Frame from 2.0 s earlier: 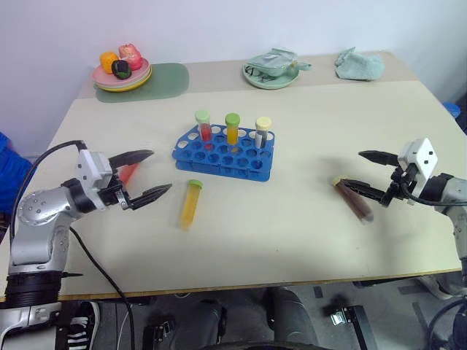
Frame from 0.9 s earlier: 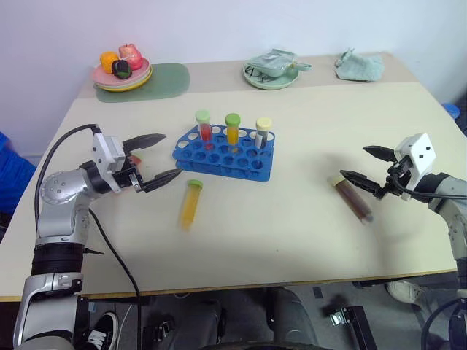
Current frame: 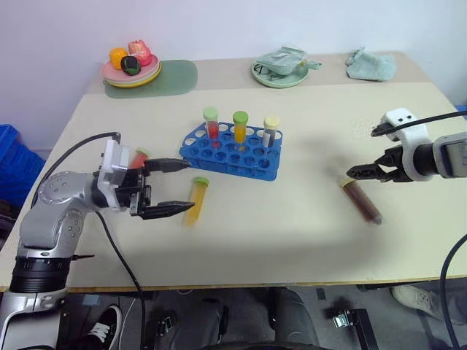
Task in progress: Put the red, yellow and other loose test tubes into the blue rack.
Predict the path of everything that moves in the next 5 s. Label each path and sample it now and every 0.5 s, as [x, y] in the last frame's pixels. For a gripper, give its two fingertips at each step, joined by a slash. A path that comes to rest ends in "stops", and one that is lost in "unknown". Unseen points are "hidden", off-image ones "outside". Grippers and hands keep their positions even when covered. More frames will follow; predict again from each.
brown test tube with cream cap: [360, 201] [360, 200] [360, 200] [362, 199] [354, 198] [321, 178] [282, 125] [258, 140] [252, 144] [252, 148] [252, 151]
yellow test tube with green cap: [196, 202] [195, 202] [194, 203] [194, 202] [193, 203] [192, 203] [189, 203] stops
red test tube with pale green cap: [135, 167] [134, 167] [133, 168] [132, 168] [131, 168] [129, 169] [125, 171] [120, 173] stops
left gripper: [190, 164]/[195, 204] [194, 169]/[199, 208] [195, 171]/[203, 209] [196, 171]/[205, 210] [195, 169]/[205, 207] [192, 163]/[202, 201] [185, 158]/[196, 194] [177, 153]/[190, 190] [176, 157]/[188, 192] [173, 156]/[187, 191] [170, 158]/[185, 192]
right gripper: [351, 171]/[347, 174] [349, 186]/[344, 190] [349, 194]/[344, 200] [352, 198]/[347, 204] [348, 198]/[344, 203] [319, 178]/[310, 184] [285, 121]/[269, 131] [263, 136]/[247, 144] [258, 139]/[242, 147] [257, 143]/[241, 150] [266, 148]/[253, 161]

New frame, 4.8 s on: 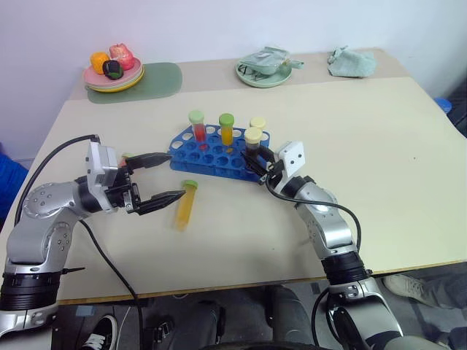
brown test tube with cream cap: [252, 150] [253, 153] [255, 155] [256, 157] stops
left gripper: [172, 156]/[186, 191] [167, 160]/[183, 193] [163, 164]/[179, 196] [158, 167]/[177, 193] [171, 180]/[184, 197] [184, 193]/[190, 200] [196, 198]/[200, 200] [201, 198]/[206, 200] [200, 198]/[206, 201] [198, 197]/[204, 199] [194, 198]/[198, 199]
right gripper: [255, 144]/[240, 152] [282, 153]/[273, 174] [308, 162]/[305, 196] [325, 168]/[325, 209] [317, 167]/[318, 206] [310, 165]/[310, 204] [307, 165]/[307, 203] [305, 167]/[305, 204] stops

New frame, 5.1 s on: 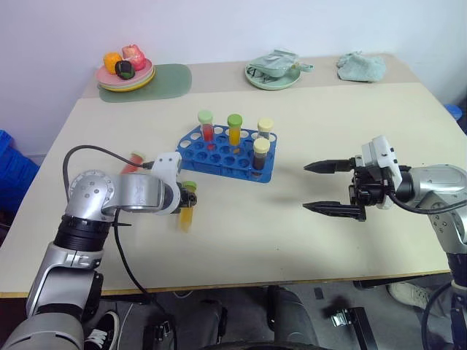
yellow test tube with green cap: [187, 206] [185, 206] [177, 174] [168, 142] [197, 128] [219, 130] [229, 135] [238, 141] [237, 142] [233, 152] [233, 155]
left gripper: [192, 198]/[196, 200] [192, 199]/[196, 201] [180, 164]/[188, 170] [167, 129]/[180, 138] [195, 115]/[210, 126] [218, 117]/[231, 129] [227, 123]/[240, 135] [236, 129]/[248, 141] [232, 133]/[246, 141] [226, 131]/[251, 147] [194, 118]/[223, 143]
right gripper: [304, 168]/[302, 205] [302, 169]/[301, 206] [304, 163]/[300, 199] [307, 157]/[300, 192] [309, 152]/[299, 186] [312, 152]/[301, 185] [316, 153]/[305, 186] [320, 155]/[308, 187] [321, 155]/[309, 187] [322, 153]/[309, 186] [322, 150]/[310, 182]

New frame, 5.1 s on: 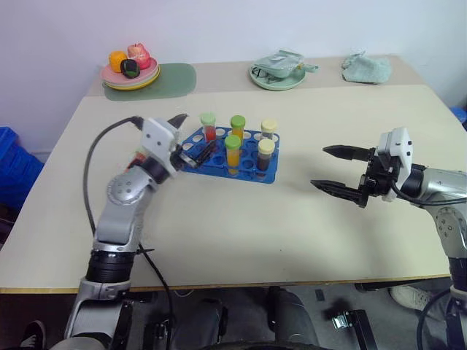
brown test tube with cream cap: [264, 158] [264, 158] [260, 158] [256, 158] [254, 157] [253, 157] [252, 157] [251, 157] [258, 157] stops
yellow test tube with green cap: [233, 155] [232, 155] [229, 155] [225, 155] [223, 155] [222, 155] [221, 155] [220, 155] [227, 155] stops
red test tube with pale green cap: [133, 170] [131, 170] [128, 172] [123, 174] [121, 174] [126, 163] [134, 144] [143, 126] [154, 121] [189, 133] [201, 139]
left gripper: [187, 114]/[216, 141] [132, 129]/[161, 145] [101, 150]/[125, 158] [122, 162]/[131, 167] [127, 170]/[133, 174] [132, 163]/[139, 167] [136, 147]/[145, 151] [140, 130]/[151, 135] [148, 123]/[164, 131] [182, 131]/[195, 144] [197, 137]/[209, 148]
right gripper: [323, 149]/[310, 182] [323, 149]/[315, 183] [319, 142]/[313, 179] [316, 143]/[310, 178] [314, 144]/[306, 179] [313, 144]/[306, 179] [313, 143]/[305, 178] [314, 142]/[305, 177] [315, 141]/[305, 175] [318, 144]/[307, 177] [323, 142]/[311, 176]

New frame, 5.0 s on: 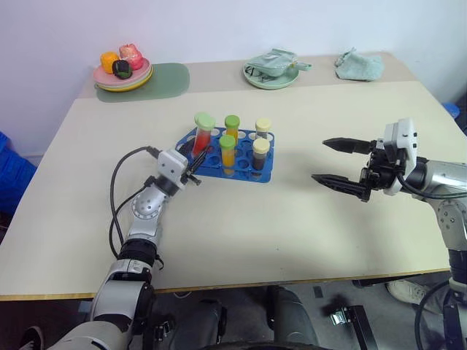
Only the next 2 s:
red test tube with pale green cap: [201, 139] [201, 141] [198, 151] [198, 153] [198, 155]
left gripper: [197, 137]/[209, 148] [195, 142]/[209, 147] [191, 148]/[212, 155] [170, 145]/[192, 161] [149, 141]/[173, 167]

